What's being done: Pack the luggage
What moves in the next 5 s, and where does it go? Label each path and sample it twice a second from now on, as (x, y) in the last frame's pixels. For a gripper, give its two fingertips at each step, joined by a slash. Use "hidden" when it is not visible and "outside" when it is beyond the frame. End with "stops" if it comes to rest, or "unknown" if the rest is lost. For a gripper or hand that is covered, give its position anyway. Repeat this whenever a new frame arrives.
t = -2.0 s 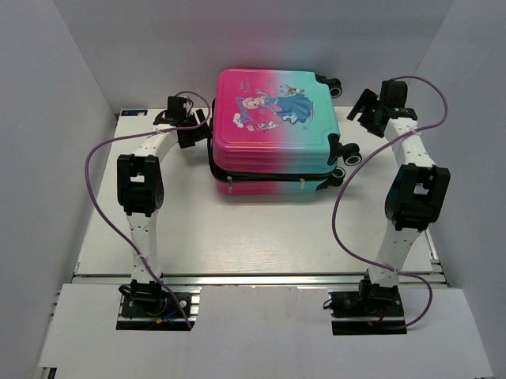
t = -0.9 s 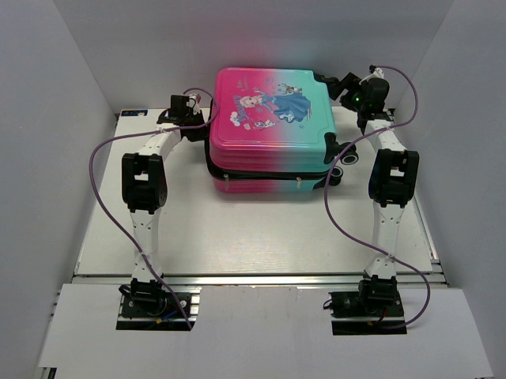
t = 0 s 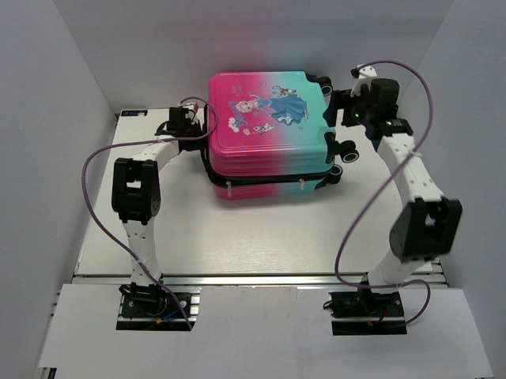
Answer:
pink and teal suitcase: (271, 135) (268, 133) (266, 133) (266, 132) (266, 132) (266, 132) (266, 132) (263, 131) (259, 128) (256, 132) (261, 154)
robot's left gripper: (205, 147)/(205, 147) (202, 141)/(203, 141) (202, 141)/(202, 141) (203, 141)/(204, 141) (202, 140)/(202, 140) (203, 140)/(203, 140) (204, 140)/(204, 140) (204, 140)/(204, 140) (202, 140)/(202, 140) (200, 144)/(201, 144) (198, 176)/(198, 176)
robot's right gripper: (324, 114)/(347, 110) (338, 167)/(356, 152) (331, 165)/(346, 153) (330, 144)/(339, 135) (328, 141)/(347, 126) (332, 167)/(349, 148) (332, 161)/(346, 146) (327, 154)/(344, 141) (318, 133)/(336, 120) (316, 141)/(334, 127) (331, 148)/(331, 148)

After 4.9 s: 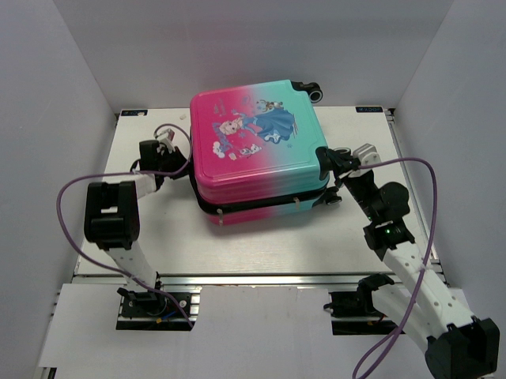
pink and teal suitcase: (260, 151) (266, 167) (266, 167) (263, 166) (261, 166) (261, 165) (260, 165) (261, 160) (262, 151) (263, 143) (262, 137)
robot's left gripper: (197, 168)/(197, 168) (199, 180)/(199, 180) (199, 180)/(199, 180) (198, 183)/(199, 183) (197, 189)/(197, 189) (197, 189)/(197, 189) (197, 188)/(197, 188) (197, 187)/(197, 187) (199, 177)/(199, 177) (201, 166)/(201, 166) (200, 160)/(200, 159)
robot's right gripper: (328, 149)/(328, 149) (312, 164)/(336, 152) (301, 241)/(312, 227) (291, 242)/(306, 232) (295, 223)/(309, 216) (303, 217)/(303, 217) (314, 214)/(314, 214) (334, 205)/(334, 205) (338, 181)/(338, 181) (341, 160)/(341, 160) (329, 144)/(329, 144)

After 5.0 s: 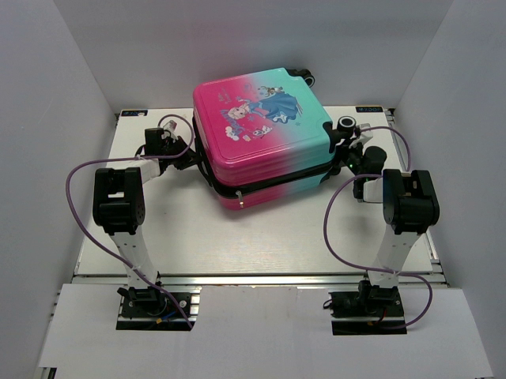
pink and teal suitcase: (262, 137) (262, 134) (259, 127) (251, 133) (242, 139) (240, 143) (239, 147) (239, 148) (240, 148) (250, 136) (249, 134)
robot's left gripper: (201, 160)/(201, 160) (197, 149)/(197, 149) (196, 138)/(196, 138) (194, 133)/(194, 133) (197, 120)/(199, 120) (176, 130)/(193, 121) (149, 117)/(170, 104) (171, 153)/(191, 142) (181, 209)/(198, 193) (179, 174)/(195, 159) (178, 179)/(197, 165)
robot's right gripper: (331, 145)/(331, 145) (315, 121)/(315, 121) (311, 104)/(311, 104) (307, 103)/(307, 103) (296, 154)/(296, 154) (285, 182)/(285, 182) (287, 179)/(287, 179) (288, 178)/(288, 178) (288, 178)/(288, 178) (283, 179)/(283, 179) (273, 179)/(273, 179)

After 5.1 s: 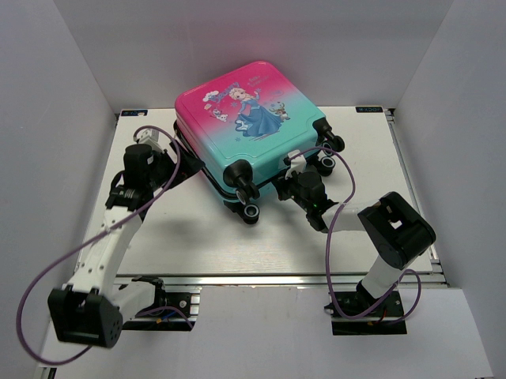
robot's left gripper: (185, 175)/(204, 164) (233, 205)/(254, 198) (240, 196)/(264, 189) (236, 192)/(256, 184) (232, 192)/(246, 183) (228, 192)/(242, 183) (232, 189)/(245, 179) (231, 188)/(244, 179) (226, 188)/(238, 178) (195, 191)/(208, 181) (151, 182)/(167, 167)
robot's right gripper: (273, 179)/(273, 179) (272, 179)/(272, 179) (272, 180)/(272, 180) (274, 180)/(274, 180) (280, 177)/(280, 177) (320, 158)/(320, 158) (324, 148)/(324, 148) (321, 137)/(321, 137) (297, 110)/(297, 110) (302, 124)/(302, 124) (291, 161)/(291, 161)

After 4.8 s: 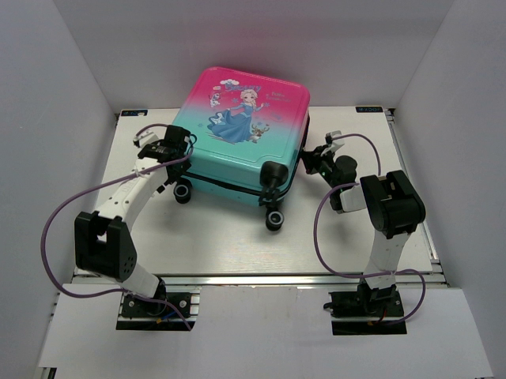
pink and teal suitcase: (243, 139) (233, 137) (226, 136) (226, 136) (226, 136) (225, 135) (225, 135) (224, 134) (224, 134) (222, 133) (217, 133)
robot's left gripper: (160, 186)/(177, 171) (132, 161)/(151, 146) (156, 181)/(176, 165) (194, 193)/(213, 190) (195, 206)/(216, 205) (192, 194)/(215, 195) (195, 193)/(214, 194) (188, 195)/(209, 192) (189, 195)/(209, 191) (186, 197)/(207, 192) (144, 193)/(157, 180)
robot's right gripper: (300, 152)/(300, 152) (267, 174)/(267, 174) (265, 173)/(265, 173) (265, 173)/(265, 173) (265, 173)/(265, 173) (265, 173)/(265, 173) (275, 168)/(275, 168) (304, 144)/(304, 144) (293, 119)/(293, 119) (279, 111)/(279, 111) (278, 158)/(278, 158)

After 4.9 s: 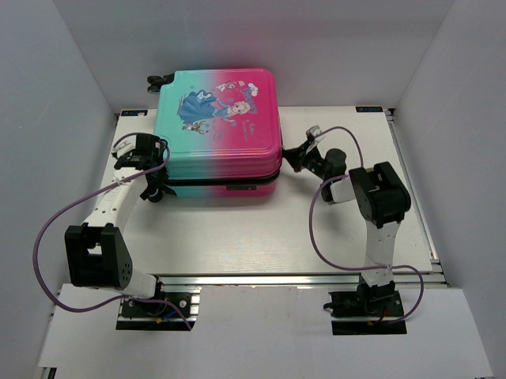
pink and teal suitcase: (217, 133) (212, 135) (214, 132) (214, 131) (214, 135) (214, 140) (211, 144) (210, 143) (218, 154) (226, 167) (226, 167)
robot's left gripper: (149, 194)/(161, 184) (126, 184)/(140, 169) (125, 182)/(142, 169) (128, 181)/(145, 169) (130, 181)/(148, 169) (129, 173)/(149, 162) (148, 122)/(162, 112) (149, 122)/(164, 113) (137, 143)/(153, 129) (119, 188)/(138, 173) (109, 200)/(128, 184)
robot's right gripper: (280, 151)/(280, 151) (249, 183)/(249, 183) (269, 164)/(269, 164) (285, 128)/(285, 128) (282, 100)/(282, 100) (292, 125)/(292, 125) (284, 157)/(284, 157) (285, 143)/(285, 143) (292, 157)/(313, 152) (312, 152)/(337, 152) (298, 145)/(323, 143)

